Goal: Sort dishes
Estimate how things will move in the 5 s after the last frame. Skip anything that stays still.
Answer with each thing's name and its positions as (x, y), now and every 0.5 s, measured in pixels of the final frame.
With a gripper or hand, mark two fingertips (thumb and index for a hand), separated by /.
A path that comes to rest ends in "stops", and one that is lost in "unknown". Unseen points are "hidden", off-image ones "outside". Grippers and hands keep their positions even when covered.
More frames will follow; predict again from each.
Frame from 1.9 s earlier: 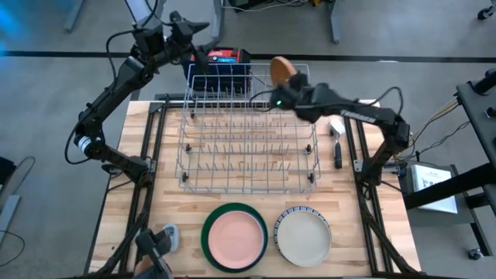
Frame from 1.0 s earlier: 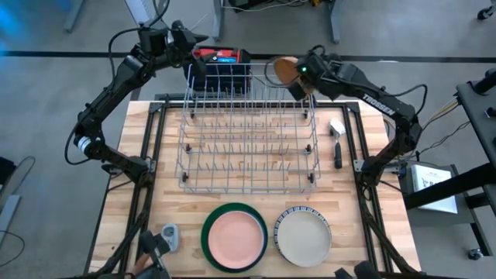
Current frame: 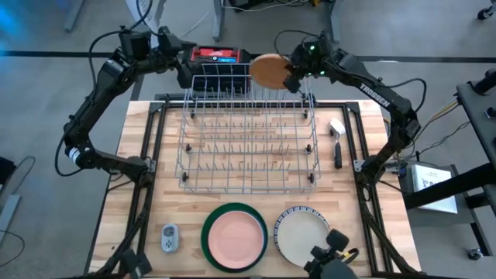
small wooden plate: (270, 71) (282, 64) (288, 81) (289, 99) (285, 110) stops
robot's right gripper: (287, 67)/(288, 65) (297, 69)/(299, 67) (301, 86)/(303, 86) (306, 111)/(309, 111) (300, 118)/(303, 117) stops

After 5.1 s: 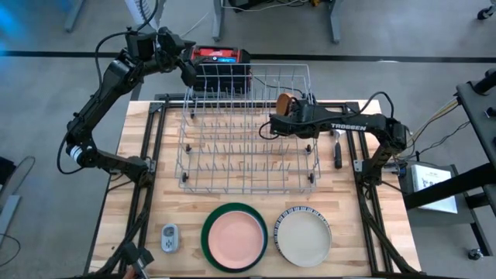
small wooden plate: (285, 111) (285, 109) (290, 104) (284, 86) (277, 80) (274, 84) (274, 89) (274, 94) stops
robot's right gripper: (299, 120)/(301, 120) (299, 118)/(301, 118) (303, 116)/(305, 115) (303, 90)/(305, 89) (290, 76)/(291, 74) (289, 80)/(290, 78) (290, 85)/(291, 83) (287, 89)/(288, 87) (287, 90)/(289, 86) (288, 88)/(290, 86) (289, 90)/(293, 83)

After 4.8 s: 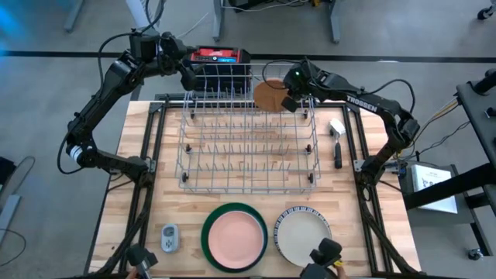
robot's left gripper: (197, 51)/(205, 64) (198, 52)/(206, 65) (217, 78)/(218, 92) (230, 103)/(231, 119) (231, 120)/(231, 135) (234, 131)/(233, 147) (235, 138)/(233, 154) (234, 148)/(232, 164) (234, 150)/(232, 167) stops
robot's right gripper: (289, 89)/(291, 85) (294, 91)/(300, 83) (283, 114)/(287, 104) (294, 154)/(297, 144) (303, 190)/(307, 181) (306, 197)/(310, 188) (310, 200)/(313, 190) (321, 217)/(325, 208) (321, 223)/(326, 214) (320, 221)/(324, 211) (315, 223)/(319, 214)

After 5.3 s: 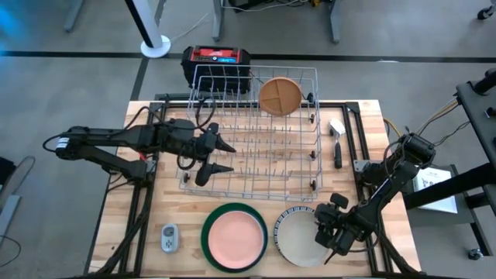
beige plate: (304, 239) (304, 241) (303, 237) (300, 229) (300, 193) (306, 123) (310, 93) (309, 72) (282, 72) (261, 74) (243, 76)
robot's left gripper: (236, 153)/(234, 169) (236, 153)/(234, 169) (236, 153)/(234, 169) (236, 152)/(234, 169) (234, 138)/(232, 157) (227, 106)/(233, 124) (219, 81)/(228, 97) (201, 70)/(213, 84) (188, 69)/(202, 82) (169, 68)/(183, 78) (157, 69)/(171, 78)
robot's right gripper: (315, 222)/(319, 214) (317, 219)/(317, 218) (316, 219)/(316, 219) (310, 215)/(310, 215) (317, 168)/(317, 168) (338, 104)/(338, 104) (338, 81)/(338, 81) (338, 65)/(338, 65) (303, 58)/(303, 58) (276, 58)/(276, 58) (262, 58)/(262, 58)

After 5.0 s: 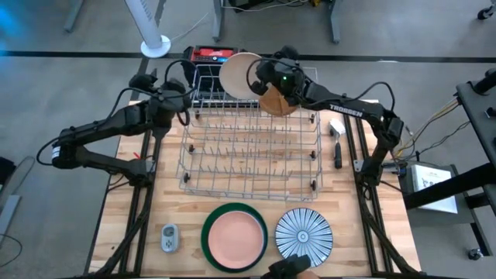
beige plate: (243, 76) (238, 78) (236, 78) (232, 79) (232, 80) (231, 83) (228, 88) (231, 83) (233, 80) stops
hand on the right: (295, 277)/(303, 271) (284, 274)/(293, 267) (282, 274)/(291, 267) (280, 274)/(288, 267) (279, 274)/(288, 267) (279, 275)/(288, 269) (280, 277)/(288, 273) (281, 276)/(289, 271) (281, 274)/(290, 266) stops
robot's left gripper: (157, 69)/(171, 78) (151, 71)/(167, 79) (149, 73)/(165, 81) (145, 74)/(161, 82) (139, 73)/(156, 81) (137, 74)/(154, 81) stops
robot's right gripper: (262, 58)/(262, 58) (255, 59)/(255, 59) (253, 61)/(253, 61) (250, 62)/(250, 62) (250, 63)/(250, 63) (248, 64)/(248, 64) (246, 67)/(246, 67) (247, 65)/(247, 65) (252, 62)/(252, 62) stops

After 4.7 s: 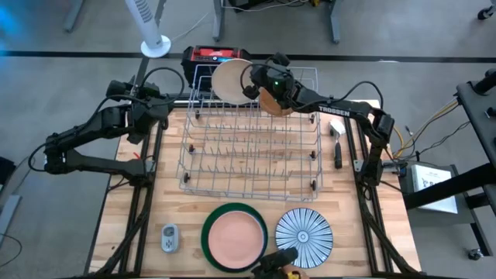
beige plate: (235, 81) (234, 80) (233, 79) (229, 81) (233, 79) (240, 79) (239, 81) (238, 84) (238, 86) (238, 87) (238, 91)
hand on the right: (281, 273)/(290, 265) (279, 272)/(289, 264) (278, 271)/(288, 262) (276, 268)/(285, 259) (279, 267)/(289, 257) (283, 267)/(294, 257) (281, 266)/(292, 256) (278, 265)/(289, 255) stops

